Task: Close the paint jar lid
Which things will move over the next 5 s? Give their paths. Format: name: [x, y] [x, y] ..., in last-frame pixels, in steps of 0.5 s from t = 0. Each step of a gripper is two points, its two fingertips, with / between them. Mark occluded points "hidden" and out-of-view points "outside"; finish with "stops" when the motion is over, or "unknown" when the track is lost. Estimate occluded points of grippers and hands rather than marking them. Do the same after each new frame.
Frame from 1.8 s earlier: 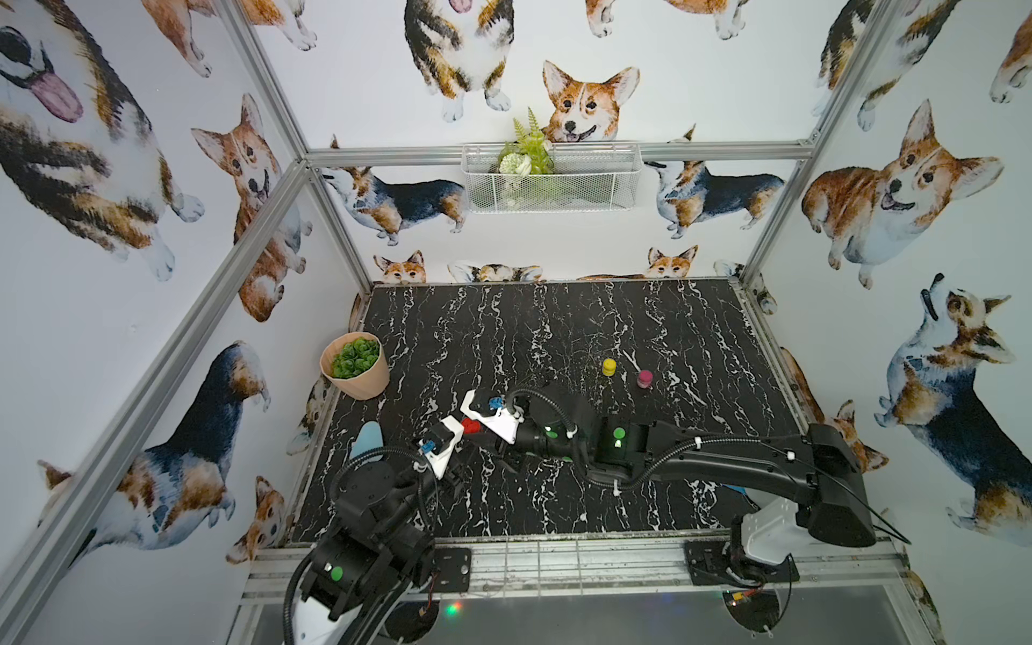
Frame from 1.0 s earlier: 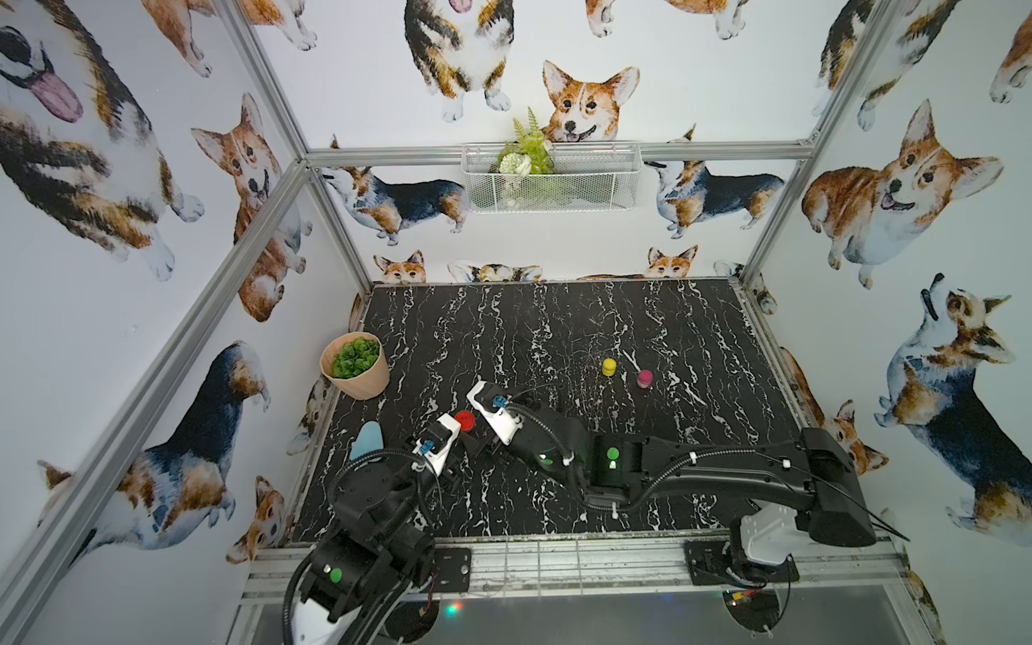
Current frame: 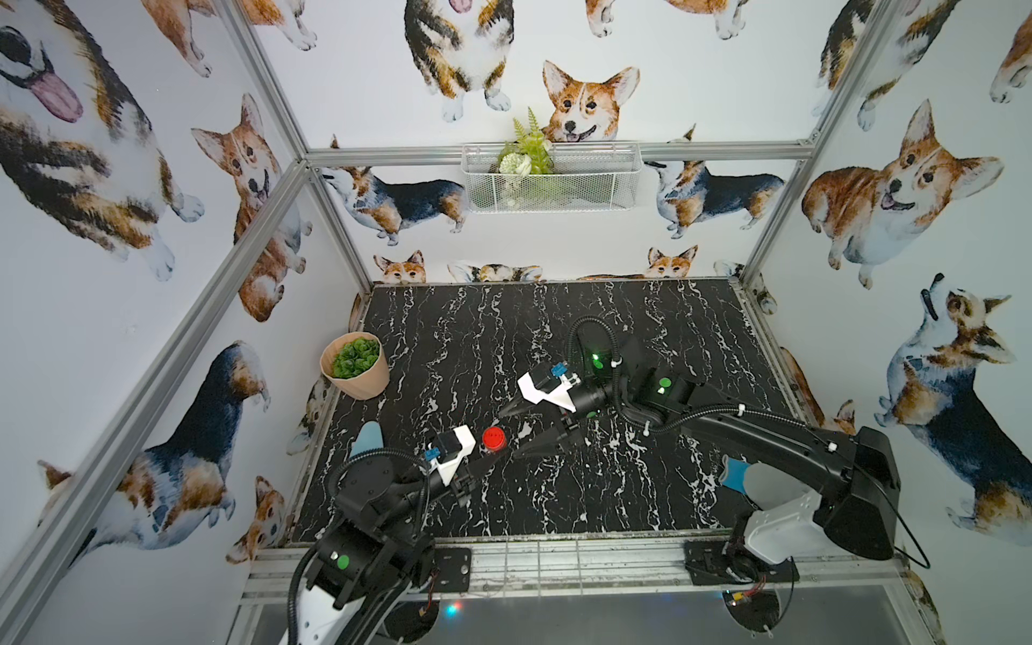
red-lidded paint jar: [493, 440] [493, 440] [493, 439] [487, 436] [477, 431] [473, 426] [468, 420] [475, 422] [489, 431] [485, 428] [476, 423]
left gripper: [485, 435]/[498, 451] [485, 435]/[498, 451] [485, 435]/[498, 450] [479, 433]/[492, 447] [469, 430]/[484, 443] [464, 425]/[480, 437] [460, 420]/[476, 431] [467, 421]/[482, 434] [481, 428]/[494, 442] [477, 426]/[491, 439] [468, 422]/[483, 434]
right gripper: [508, 456]/[492, 418] [495, 458]/[482, 424] [492, 450]/[485, 428] [487, 446]/[483, 426] [477, 443]/[479, 421] [471, 439]/[479, 414] [465, 434]/[479, 408] [472, 436]/[482, 408] [487, 444]/[486, 415] [482, 440]/[482, 414] [473, 434]/[477, 412]

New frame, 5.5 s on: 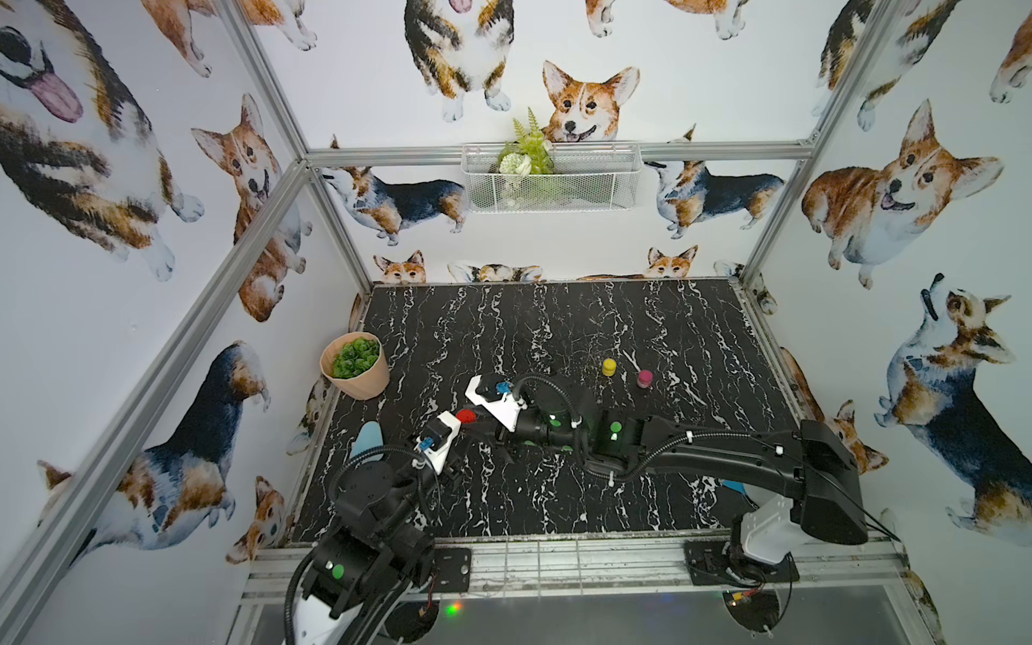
red-lidded paint jar: [468, 418] [458, 418] [464, 416] [474, 422] [484, 427] [486, 428] [476, 423] [471, 416] [474, 418] stops
right gripper: [463, 427]/[471, 410] [453, 426]/[463, 410] [472, 424]/[498, 395] [479, 431]/[493, 404] [485, 438]/[488, 412] [484, 439]/[483, 416] [474, 433]/[477, 413] [466, 426]/[476, 408] [476, 428]/[484, 405] [486, 430]/[492, 402] [497, 432]/[500, 398]

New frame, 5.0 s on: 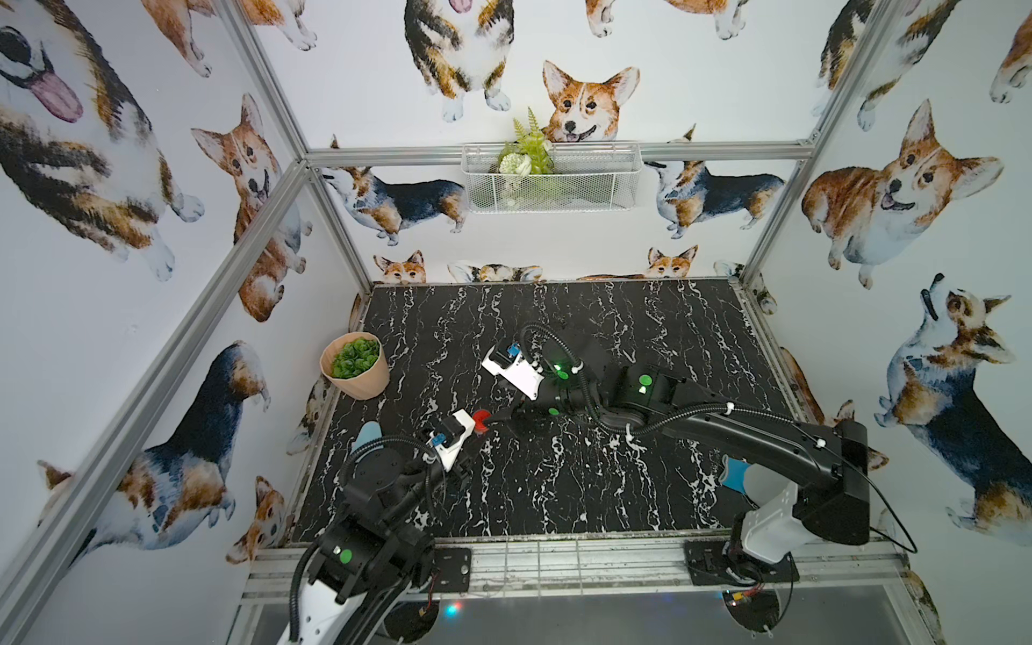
red-lidded paint jar: [480, 421] [480, 420] [480, 419] [482, 417] [517, 393] hidden hidden hidden hidden [624, 398] [624, 398]
left gripper: [474, 419]/[489, 431] [474, 419]/[489, 431] [473, 419]/[488, 431] [464, 413]/[492, 436] [454, 409]/[496, 441] [452, 408]/[495, 442] [451, 408]/[495, 442] [451, 408]/[495, 442] [451, 407]/[495, 439] [442, 383]/[490, 401] [426, 382]/[471, 389]
right gripper: [497, 432]/[500, 398] [480, 433]/[486, 404] [476, 428]/[484, 408] [477, 425]/[486, 407] [512, 401]/[522, 384] [593, 403]/[604, 388] [615, 406]/[625, 391] [616, 408]/[628, 390] [613, 403]/[629, 377] [647, 369]/[668, 344] [673, 388]/[709, 374]

